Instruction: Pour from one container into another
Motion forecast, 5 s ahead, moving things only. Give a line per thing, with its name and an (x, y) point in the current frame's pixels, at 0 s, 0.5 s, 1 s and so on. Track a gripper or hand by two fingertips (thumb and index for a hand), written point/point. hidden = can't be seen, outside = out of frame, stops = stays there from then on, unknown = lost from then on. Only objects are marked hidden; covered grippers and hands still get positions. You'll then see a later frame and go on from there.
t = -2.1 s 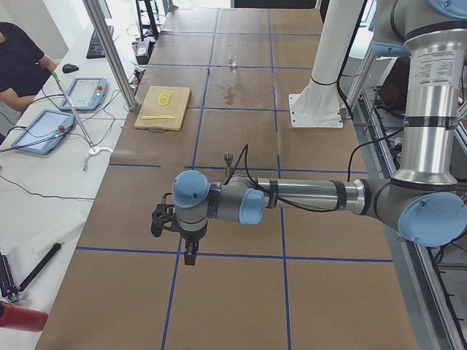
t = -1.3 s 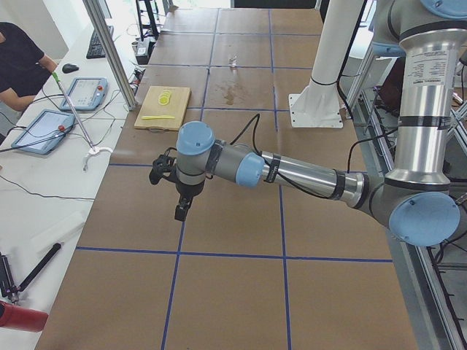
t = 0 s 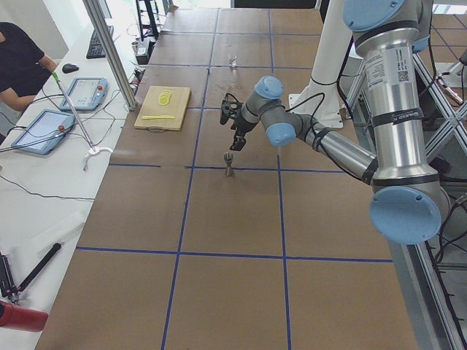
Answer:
hand on the right: outside outside outside outside outside outside outside outside (53, 69)/(57, 71) (61, 63)/(65, 63) (71, 54)/(77, 53)
robot's left gripper: (232, 149)/(233, 131) (244, 152)/(242, 136) (253, 159)/(248, 144) (244, 163)/(239, 148) (237, 167)/(232, 153) (234, 171)/(229, 158) (232, 171)/(229, 160) (228, 172)/(224, 161) (225, 173)/(222, 163) (224, 172)/(221, 163) (222, 171)/(220, 166)

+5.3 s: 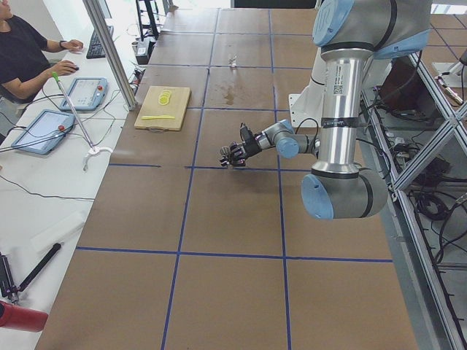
metal jigger: (227, 158) (224, 139) (222, 125) (221, 120) (221, 115) (220, 112) (219, 114) stops
hand on the right: (77, 50)/(83, 47) (76, 52)/(83, 50) (77, 52)/(84, 50) (81, 48)/(88, 44) (85, 43)/(92, 37) (89, 39)/(96, 32) (90, 39)/(96, 33) (91, 39)/(97, 34) (91, 41)/(97, 35) (89, 44)/(96, 40) (88, 45)/(96, 42)
robot's left gripper: (221, 167)/(220, 164) (218, 145)/(217, 142) (216, 131)/(215, 128) (215, 124)/(215, 121) (215, 118)/(215, 115) (214, 117)/(214, 113) (214, 118)/(214, 115) stops
robot's right gripper: outside outside (226, 11)/(226, 6) (234, 18)/(233, 14) (237, 27)/(235, 22) (240, 41)/(239, 35) (241, 53)/(240, 46) (239, 61)/(239, 53) (238, 65)/(237, 57) stops

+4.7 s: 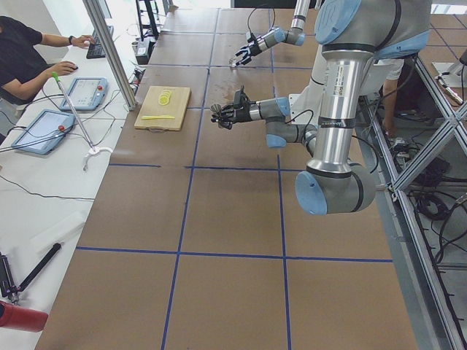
metal jigger: (218, 117) (218, 117) (218, 117) (218, 116) (217, 114) (217, 114) (217, 114) (216, 110) (217, 101) (220, 94) (226, 87)
small clear glass cup: (233, 62) (233, 63) (233, 63) (233, 63) (233, 63) (232, 63) (231, 62) (228, 58) (223, 53) (220, 52) (219, 53)
robot's left gripper: (212, 121)/(212, 117) (212, 122)/(213, 118) (212, 122)/(212, 119) (212, 120)/(212, 117) (211, 119)/(212, 115) (211, 119)/(212, 115) (211, 117)/(211, 114) (210, 114)/(211, 111) (210, 106)/(211, 103) (215, 100)/(216, 98) (223, 91)/(225, 88)
robot's right gripper: (236, 66)/(236, 58) (232, 67)/(232, 58) (231, 67)/(230, 59) (231, 67)/(230, 59) (230, 67)/(230, 60) (230, 67)/(230, 61) (229, 66)/(229, 62) (225, 61)/(225, 57) (222, 57)/(221, 52) (218, 59)/(215, 54) (216, 59)/(212, 54)

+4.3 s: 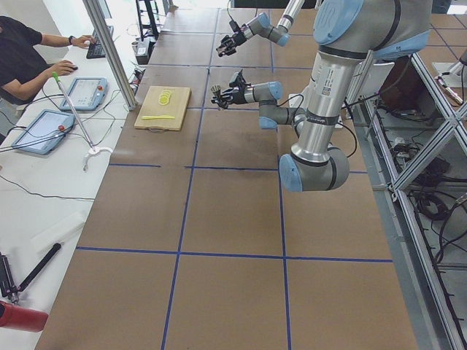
metal jigger: (217, 97) (223, 90) (229, 84) (232, 80) stops
hand on the right: (88, 45)/(96, 42) (88, 47)/(96, 44) (89, 49)/(97, 46) (87, 51)/(95, 48) (82, 53)/(89, 50) (77, 54)/(84, 53) (73, 55)/(80, 54) stops
robot's left gripper: (212, 103)/(213, 100) (219, 96)/(221, 94) (227, 85)/(229, 83) (229, 85)/(231, 83) (228, 87)/(230, 85) (228, 85)/(230, 83) stops

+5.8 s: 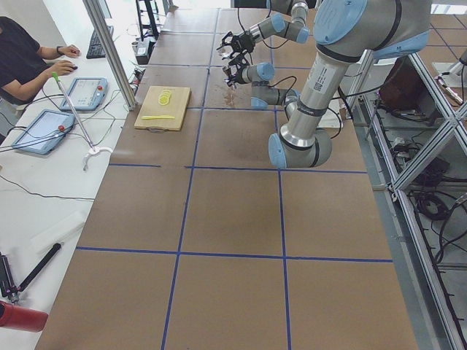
small clear glass cup: (225, 53) (224, 53) (223, 53) (222, 52) (222, 52) (221, 52) (221, 51) (221, 51) (221, 48) (220, 44) (220, 39)
hand on the left: (70, 61)/(77, 66) (70, 61)/(77, 66) (70, 61)/(77, 66) (70, 61)/(77, 66) (70, 61)/(77, 66) (70, 61)/(77, 66) (69, 61)/(76, 66) (68, 61)/(75, 65) (66, 61)/(72, 66) (62, 63)/(67, 68) (58, 65)/(61, 70)
hand on the right: (73, 55)/(80, 54) (73, 55)/(80, 54) (73, 55)/(80, 54) (53, 45)/(57, 42) (26, 31)/(26, 26) (3, 19)/(0, 12) (6, 18)/(2, 11) (8, 16)/(4, 10) (20, 23)/(17, 19) (38, 36)/(39, 33) (56, 48)/(60, 47)
robot's right gripper: (222, 60)/(217, 52) (221, 59)/(216, 51) (220, 60)/(215, 51) (219, 61)/(215, 52) (218, 60)/(214, 51) (218, 59)/(214, 51) (218, 59)/(214, 50) (218, 59)/(214, 50) (218, 57)/(214, 48) (218, 54)/(214, 45) (216, 49)/(213, 39)

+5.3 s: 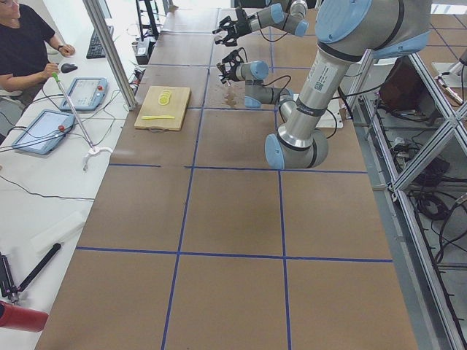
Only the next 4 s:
metal jigger: (224, 74) (218, 76) (211, 84) (206, 104) (206, 125) (207, 147) (210, 154) (214, 159) (217, 164)
robot's left gripper: (221, 78)/(224, 76) (216, 78)/(218, 76) (209, 88)/(211, 85) (202, 107)/(204, 104) (200, 131)/(201, 127) (202, 153)/(202, 150) (206, 168)/(206, 164) (211, 170)/(210, 166) (212, 170)/(211, 167)
robot's right gripper: (215, 45)/(213, 36) (214, 40)/(213, 32) (213, 38)/(214, 32) (215, 38)/(216, 34) (217, 41)/(219, 38) (214, 37)/(218, 36) (217, 38)/(221, 36) (219, 39)/(223, 37) (223, 40)/(226, 39)

